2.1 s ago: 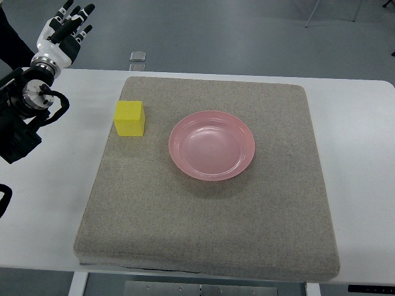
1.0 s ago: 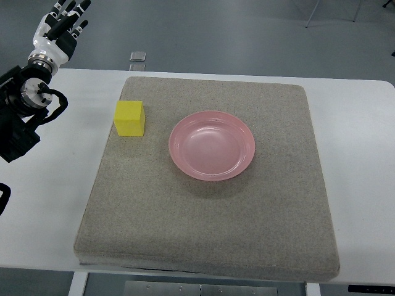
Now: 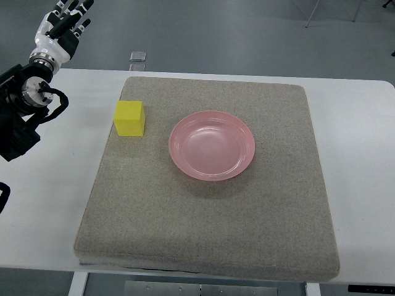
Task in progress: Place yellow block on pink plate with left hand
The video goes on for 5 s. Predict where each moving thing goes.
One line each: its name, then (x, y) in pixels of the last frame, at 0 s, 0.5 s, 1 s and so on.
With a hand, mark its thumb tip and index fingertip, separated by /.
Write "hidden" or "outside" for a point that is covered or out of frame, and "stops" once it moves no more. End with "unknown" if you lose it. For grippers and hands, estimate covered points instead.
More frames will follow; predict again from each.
black and white robot hand: (93, 1)/(67, 0) (108, 10)/(86, 0) (136, 31)/(119, 4) (142, 75)/(143, 32) (129, 103)/(145, 63) (117, 130)/(147, 94) (116, 136)/(148, 100) (119, 137)/(150, 102) (123, 136)/(151, 105) (124, 132)/(148, 108) (130, 129)/(144, 116)

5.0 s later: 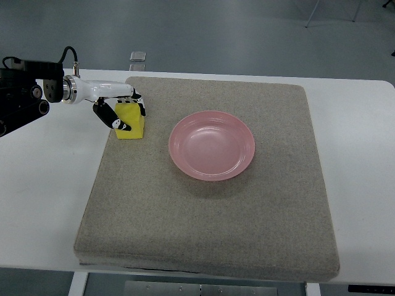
yellow block: (129, 121) (126, 114) (127, 93) (154, 92) (199, 111) (207, 127) (204, 139) stops
black and white robot hand: (130, 129)/(144, 116) (128, 122)/(141, 109) (129, 102)/(141, 87) (155, 101)/(169, 86) (198, 121)/(215, 106) (206, 137)/(223, 124) (200, 150)/(223, 131) (191, 154)/(230, 119) (176, 136)/(210, 98) (146, 102)/(167, 58) (136, 73)/(133, 28)

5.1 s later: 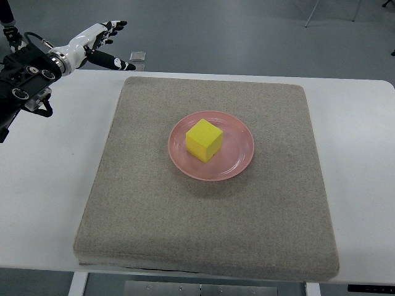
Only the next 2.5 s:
black and white robot hand: (135, 68)/(127, 23) (132, 50)/(121, 20) (129, 33)/(116, 17) (125, 18)/(111, 14) (115, 15)/(108, 7) (105, 12)/(104, 1)

